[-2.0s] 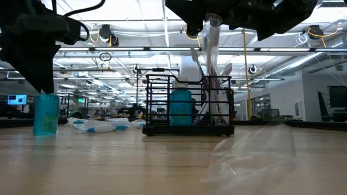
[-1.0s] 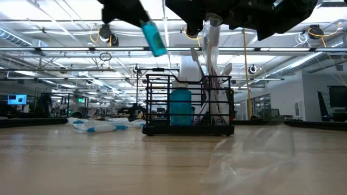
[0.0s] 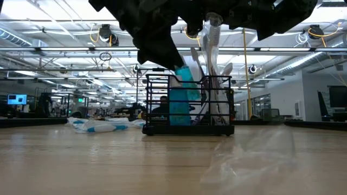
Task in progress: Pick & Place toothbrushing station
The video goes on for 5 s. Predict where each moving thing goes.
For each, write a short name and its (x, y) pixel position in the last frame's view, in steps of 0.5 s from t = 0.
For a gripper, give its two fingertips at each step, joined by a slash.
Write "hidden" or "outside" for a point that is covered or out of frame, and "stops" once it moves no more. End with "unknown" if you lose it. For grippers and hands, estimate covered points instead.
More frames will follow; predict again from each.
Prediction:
blue mouthwash bottle: (187, 80) (191, 92) (195, 104) (196, 109) stops
wrapped blue toothbrush: (100, 121) (100, 121) (100, 121) (100, 121) (100, 121) (100, 122) (99, 122) (103, 106) (118, 66) (135, 40) (149, 44)
wrapped blue toothbrush: (98, 123) (98, 123) (98, 123) (98, 123) (98, 123) (98, 123) (95, 123) (83, 124) (65, 124) (53, 124) (53, 124)
left gripper: (176, 71)/(183, 66) (148, 58)/(157, 54) (121, 44)/(131, 42) (112, 70)/(124, 69) (114, 108)/(128, 109) (114, 119)/(130, 121) (117, 119)/(128, 121) (125, 96)/(130, 98) (139, 42)/(142, 43) (149, 2)/(152, 2) (159, 3)/(162, 4)

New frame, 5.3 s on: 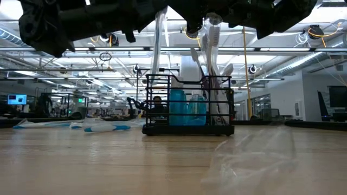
wrapped blue toothbrush: (157, 47) (157, 52) (160, 53) (164, 64) (165, 80) (161, 83) (154, 84) stops
wrapped blue toothbrush: (53, 124) (53, 124) (53, 124) (53, 124) (53, 124) (53, 124) (53, 124) (53, 124) (53, 124) (77, 100) (102, 76)
left gripper: (165, 4)/(168, 5) (168, 11)/(171, 11) (170, 11)/(173, 12) (177, 22)/(180, 23) (178, 36)/(184, 29) (164, 36)/(173, 26) (143, 34)/(155, 28) (95, 93)/(107, 95) (87, 118)/(97, 120) (103, 90)/(111, 91) (120, 62)/(125, 62)

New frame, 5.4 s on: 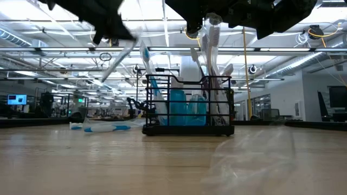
wrapped blue toothbrush: (121, 57) (130, 31) (138, 29) (155, 43) (161, 65) (164, 78) (163, 84) stops
wrapped blue toothbrush: (104, 125) (104, 125) (104, 125) (104, 125) (104, 125) (104, 125) (104, 125) (104, 125) (104, 125) (104, 125) (105, 116)
left gripper: (133, 40)/(136, 39) (131, 5)/(134, 5) (134, 0)/(138, 0) (151, 10)/(154, 9) (159, 33)/(162, 33) (160, 48)/(166, 41) (154, 50)/(163, 36) (142, 41)/(152, 29) (136, 85)/(146, 81) (132, 120)/(141, 122) (135, 111)/(140, 111)

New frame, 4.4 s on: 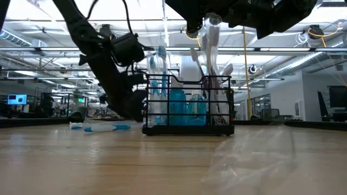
wrapped blue toothbrush: (104, 125) (104, 125) (111, 79) (118, 28) (145, 26) (161, 53) (163, 79) stops
left gripper: (132, 120)/(141, 122) (134, 121)/(139, 122) (139, 68)/(143, 67) (132, 0)/(135, 0) (151, 1)/(155, 1) (172, 12)/(175, 12) (177, 43)/(180, 42) (167, 59)/(182, 46) (147, 34)/(164, 20) (125, 54)/(142, 51) (134, 112)/(149, 113)

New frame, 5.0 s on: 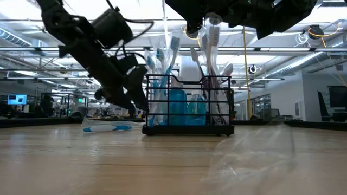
wrapped blue toothbrush: (114, 127) (114, 127) (111, 127) (118, 87) (125, 46) (135, 15) (155, 21) (166, 39) (168, 61) (166, 61) (168, 77)
left gripper: (134, 112)/(149, 113) (139, 122)/(148, 119) (143, 126)/(146, 126) (142, 81)/(145, 81) (141, 36)/(144, 36) (143, 0)/(146, 0) (159, 0)/(163, 0) (171, 0)/(175, 0) (182, 20)/(184, 19) (168, 25)/(181, 14) (158, 29)/(171, 22)

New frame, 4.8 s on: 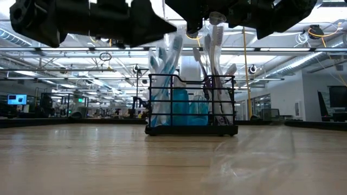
left gripper: (164, 37)/(177, 29) (150, 17)/(162, 13) (139, 2)/(149, 0) (70, 9)/(76, 9) (64, 33)/(69, 32) (58, 34)/(63, 35) (53, 28)/(57, 30) stops

